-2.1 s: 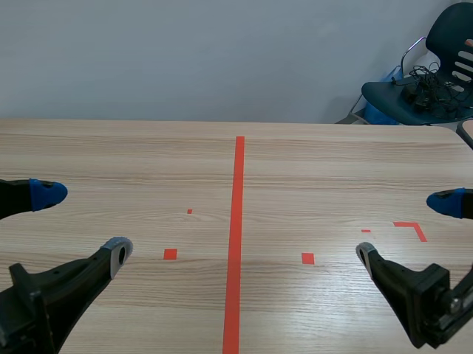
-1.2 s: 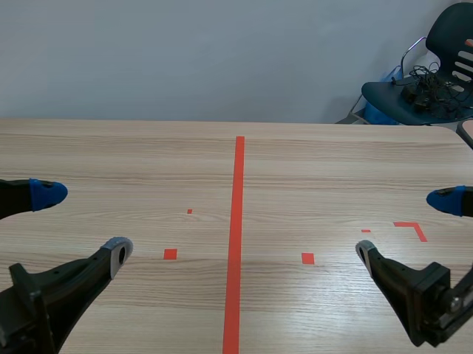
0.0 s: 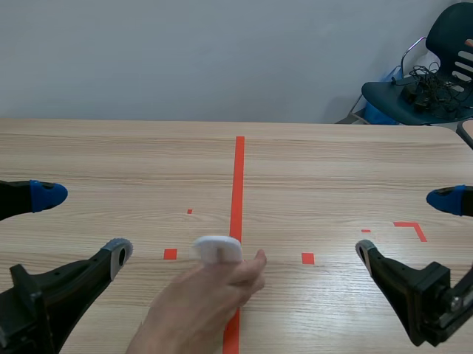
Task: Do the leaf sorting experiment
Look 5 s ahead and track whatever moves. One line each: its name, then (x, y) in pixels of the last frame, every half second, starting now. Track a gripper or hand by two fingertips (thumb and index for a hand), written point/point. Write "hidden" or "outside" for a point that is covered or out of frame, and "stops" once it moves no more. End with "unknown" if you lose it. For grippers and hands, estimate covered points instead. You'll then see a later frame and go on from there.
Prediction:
white card with narrow leaf: (221, 261) (238, 245) (245, 239) (245, 239) (265, 221) (315, 176) (452, 192) (467, 217) (467, 219) stops
human hand: (208, 264)/(262, 252) outside outside outside outside outside outside outside outside (218, 227)/(241, 221) outside
robot's left gripper: (65, 197)/(122, 241) (65, 197)/(122, 241) (65, 197)/(122, 240) (65, 196)/(122, 240) (65, 192)/(123, 236) (65, 182)/(123, 224) stops
robot's right gripper: (370, 237)/(438, 195) (371, 243)/(438, 196) (346, 206)/(409, 164) (248, 258)/(297, 223) (241, 248)/(258, 238) (307, 188)/(312, 186) (454, 197)/(460, 197) outside outside outside outside

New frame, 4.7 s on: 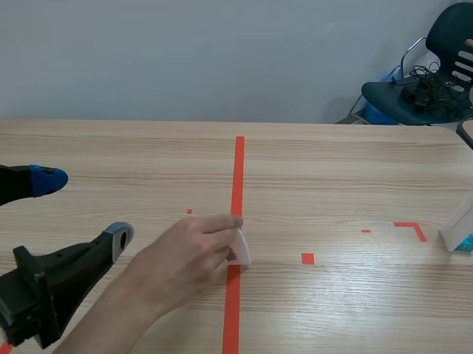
white card with fern leaf: (230, 243) (228, 244) (227, 245) (226, 246) (226, 246) (229, 246) (234, 247) (149, 170) (31, 206) (32, 213) (33, 219)
human hand: (218, 227)/(241, 221) outside outside outside outside outside outside outside outside outside (212, 268)/(256, 265)
robot's left gripper: (65, 182)/(123, 225) (65, 183)/(123, 225) (65, 183)/(123, 225) (97, 218)/(144, 252) (185, 233)/(223, 271) (216, 232)/(239, 251) (234, 237)/(236, 239) (147, 163)/(148, 164) (25, 195)/(26, 195) (2, 197)/(43, 196) (69, 101)/(118, 137)
robot's right gripper: outside (412, 146)/outside (341, 185)/(404, 161) (343, 185)/(408, 161) (344, 184)/(408, 160) (344, 183)/(409, 160) (344, 183)/(409, 160) (344, 182)/(409, 158) (344, 181)/(409, 158) (344, 181)/(409, 158) (344, 177)/(409, 155)

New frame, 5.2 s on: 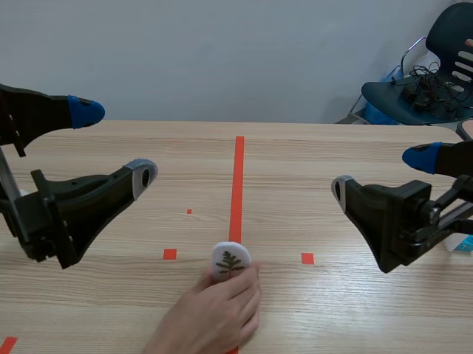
white card with green branched leaf: (231, 262) (234, 260) (234, 260) (234, 260) (234, 260) (234, 260) (184, 215) (98, 219) (53, 235) stops
human hand: (212, 268)/(256, 265) outside outside outside outside outside outside outside outside outside (219, 291)/(270, 297)
robot's left gripper: (100, 115)/(147, 162) (89, 145)/(140, 180) (91, 150)/(140, 188) (127, 222)/(166, 267) (199, 242)/(237, 286) (227, 253)/(237, 263) (232, 235)/(233, 235) (59, 217)/(60, 217) (33, 224)/(40, 223) outside/(23, 138) (68, 145)/(111, 170)

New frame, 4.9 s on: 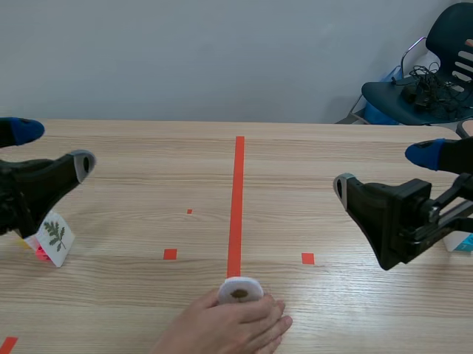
white card with small round leaf: (240, 295) (240, 294) (239, 294) (239, 294) (239, 294) (320, 254) (401, 214) (444, 238) (446, 252) stops
white card with brown three-lobed leaf: hidden hidden hidden hidden hidden hidden hidden hidden hidden (222, 285) (227, 276)
human hand: (219, 291)/(270, 297) outside outside outside outside outside outside outside outside (200, 285)/(258, 276) outside
robot's left gripper: (43, 132)/(89, 156) (93, 162)/(133, 192) (93, 162)/(133, 191) (91, 160)/(131, 189) (90, 158)/(131, 188) (90, 155)/(130, 184) stops
robot's right gripper: (346, 175)/(413, 150) (346, 175)/(413, 151) (318, 216)/(378, 191) (243, 313)/(290, 259) (241, 297)/(263, 271) (251, 279)/(254, 275) (388, 207)/(392, 205) (455, 243)/(460, 243) (439, 240)/outside (459, 144)/outside (335, 208)/(403, 182)

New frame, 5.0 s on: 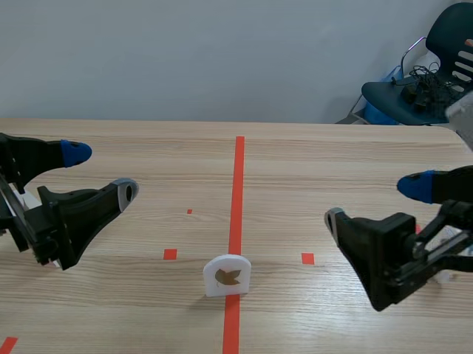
white card with small round leaf: (445, 254) (445, 254) (445, 254) hidden (445, 254) (445, 254) hidden (445, 254) (449, 253) (455, 253) (455, 253)
white card with brown three-lobed leaf: (227, 276) (227, 276) (227, 276) (227, 276) (227, 276) (226, 277) (295, 220) (394, 231) (417, 243) (420, 251) (420, 251)
robot's left gripper: (90, 155)/(131, 183) (90, 155)/(131, 183) (79, 173)/(117, 209) (78, 195)/(115, 232) (63, 185)/(102, 222) (63, 182)/(102, 218) (63, 182)/(102, 218) (62, 178)/(101, 214) stops
robot's right gripper: (335, 208)/(403, 182) (328, 190)/(406, 166) (336, 199)/(412, 165) (289, 251)/(339, 212) (216, 290)/(254, 233) (229, 278)/(239, 265) (277, 218)/(281, 214) (419, 227)/(425, 225) (431, 243)/(438, 243) (431, 169)/outside (346, 193)/(407, 159)

